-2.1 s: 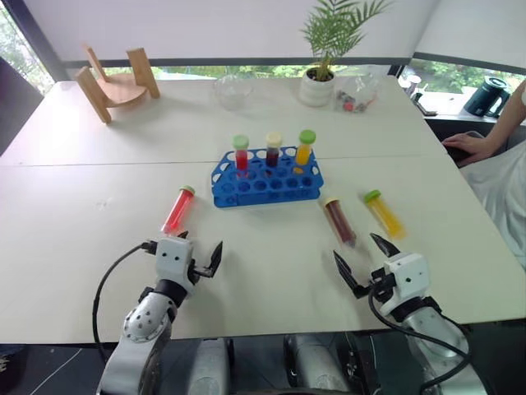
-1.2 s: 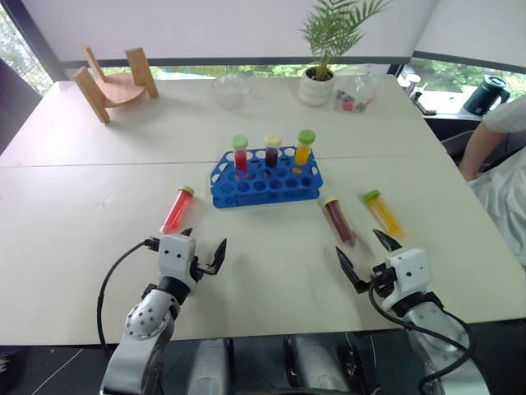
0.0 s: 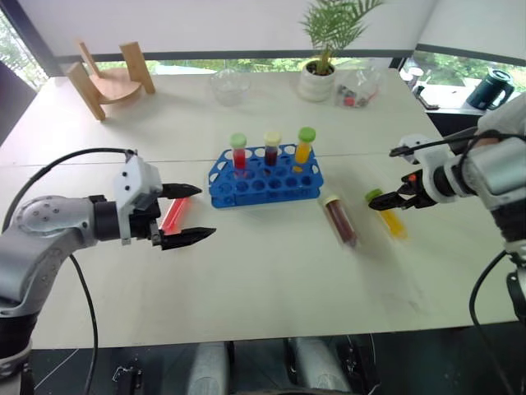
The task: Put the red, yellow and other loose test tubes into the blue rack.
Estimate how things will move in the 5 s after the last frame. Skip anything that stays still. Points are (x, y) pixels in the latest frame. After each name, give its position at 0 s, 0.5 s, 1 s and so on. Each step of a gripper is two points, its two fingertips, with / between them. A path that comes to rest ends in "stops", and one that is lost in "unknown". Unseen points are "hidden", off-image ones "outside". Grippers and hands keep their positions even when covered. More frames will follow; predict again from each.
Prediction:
yellow test tube with green cap: (387, 214) (390, 207) (324, 136) (306, 156) (294, 154) (295, 163) (295, 171) stops
brown test tube with cream cap: (340, 221) (333, 219) (336, 220) (329, 218) (329, 218) (329, 218) (329, 218) (330, 219) (331, 221) (266, 192) (257, 164)
red test tube with green cap: (175, 211) (169, 211) (171, 213) (162, 216) (162, 216) (163, 216) (163, 216) (164, 216) (166, 216) (162, 216) (162, 216)
left gripper: (202, 190)/(217, 230) (202, 184)/(217, 225) (201, 178)/(219, 216) (200, 170)/(218, 207) (201, 174)/(220, 210) (205, 179)/(224, 215) (211, 184)/(228, 220) (210, 183)/(229, 218) (210, 183)/(230, 217) (202, 181)/(222, 215) (199, 181)/(218, 215)
right gripper: (368, 205)/(396, 191) (372, 204)/(390, 191) (311, 128)/(330, 118) (294, 147)/(314, 140) (283, 146)/(302, 140) (303, 170)/(325, 154) (320, 202)/(342, 181) (318, 212)/(335, 195) (316, 221)/(328, 208) (255, 193)/(270, 178) (244, 158)/(263, 150)

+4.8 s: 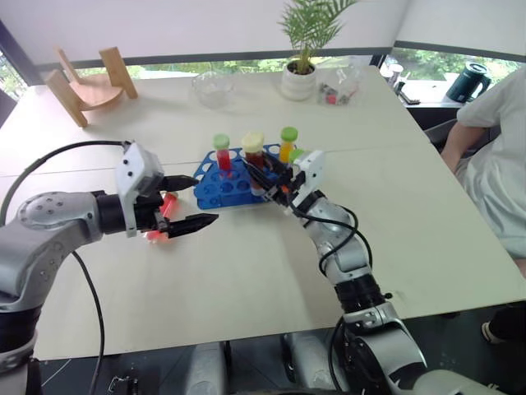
yellow test tube with green cap: (294, 171) (296, 170) (296, 170) (296, 170) (298, 171) (302, 171) (306, 172) stops
brown test tube with cream cap: (256, 165) (258, 162) (259, 166) (260, 170) (262, 174) (266, 174) (269, 174) (273, 175) stops
red test tube with green cap: (161, 216) (163, 216) (163, 215) (163, 215) (165, 215) (169, 212) (169, 207) (211, 164) (238, 154) (241, 161) (242, 165)
left gripper: (200, 181)/(219, 215) (197, 182)/(217, 216) (191, 178)/(213, 210) (184, 174)/(208, 204) (171, 169)/(200, 190) (163, 198)/(181, 208) (166, 204)/(178, 210) (205, 160)/(222, 164) (229, 150)/(248, 152) (234, 158)/(252, 161) (234, 160)/(252, 164)
right gripper: (242, 160)/(262, 151) (246, 155)/(265, 148) (252, 178)/(272, 164) (259, 202)/(278, 179) (277, 232)/(291, 196) (305, 235)/(304, 185) (311, 230)/(311, 179) (302, 226)/(311, 177) (294, 223)/(309, 176) (291, 222)/(309, 176) (290, 220)/(309, 174)

